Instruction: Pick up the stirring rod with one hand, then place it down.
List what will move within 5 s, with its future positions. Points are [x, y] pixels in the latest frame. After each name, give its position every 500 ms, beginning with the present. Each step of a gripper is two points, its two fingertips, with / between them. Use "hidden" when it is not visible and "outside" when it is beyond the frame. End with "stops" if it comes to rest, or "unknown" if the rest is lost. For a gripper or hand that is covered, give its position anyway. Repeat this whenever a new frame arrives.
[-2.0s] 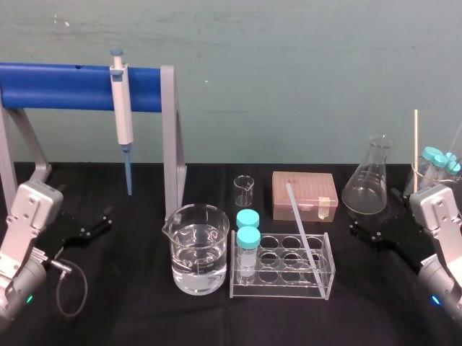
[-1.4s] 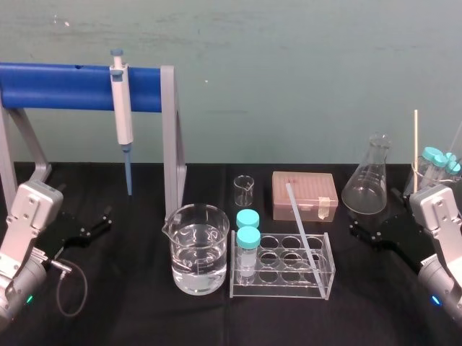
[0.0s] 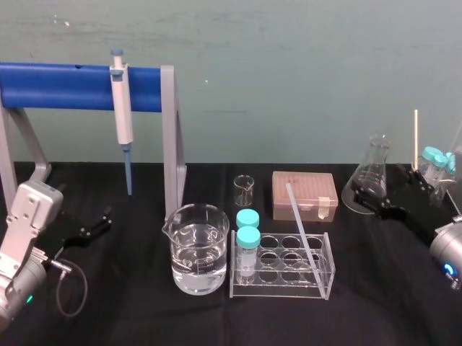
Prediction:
translucent white stirring rod: [306, 240] [306, 240] [306, 240] [306, 240] [306, 240] [306, 240] [311, 230] [315, 219] [323, 195] [336, 155] [339, 136]
robot's right gripper: [353, 179]/[393, 167] [306, 192]/[338, 176] [280, 216]/[309, 194] [270, 230]/[298, 207] [272, 227]/[295, 208] [279, 221]/[290, 212] [286, 216]/[289, 214] [299, 195]/[302, 193] [309, 182]/[312, 179] [332, 117]/[335, 115] [329, 109]/[332, 107]

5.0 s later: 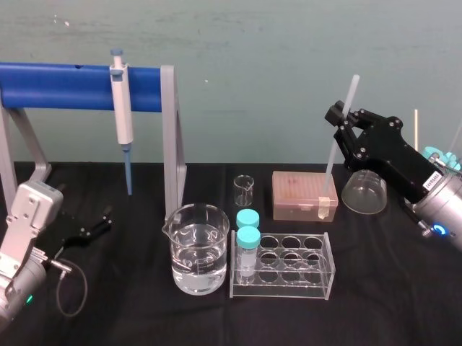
translucent white stirring rod: [339, 136] [336, 137] [335, 138] [335, 138] [335, 139] [335, 140] [335, 140] [335, 140] [333, 151] [327, 176] [323, 199]
robot's right gripper: [329, 109]/[332, 107] [326, 111]/[329, 108] [325, 111]/[328, 109] [325, 113]/[329, 110] [326, 113]/[329, 111] [325, 115]/[328, 112] [326, 114]/[329, 112] [326, 115]/[329, 113] [325, 115]/[328, 113] [315, 144]/[318, 141] [312, 179]/[314, 177]

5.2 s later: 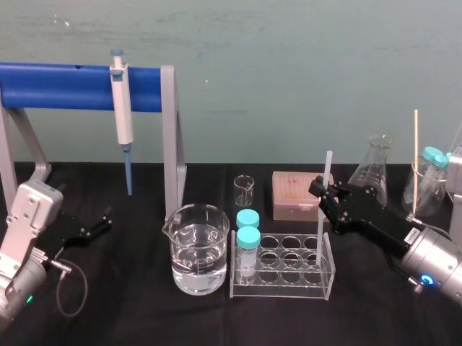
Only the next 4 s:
translucent white stirring rod: [322, 208] [319, 214] [317, 221] [314, 231] [313, 236] [310, 235] stops
robot's right gripper: [311, 183]/[313, 181] [306, 186]/[308, 184] [306, 198]/[309, 196] [302, 210]/[305, 207] [301, 214]/[303, 212] [293, 216]/[307, 205] [289, 216]/[316, 194] [351, 181]/[390, 171] [349, 210]/[387, 202]

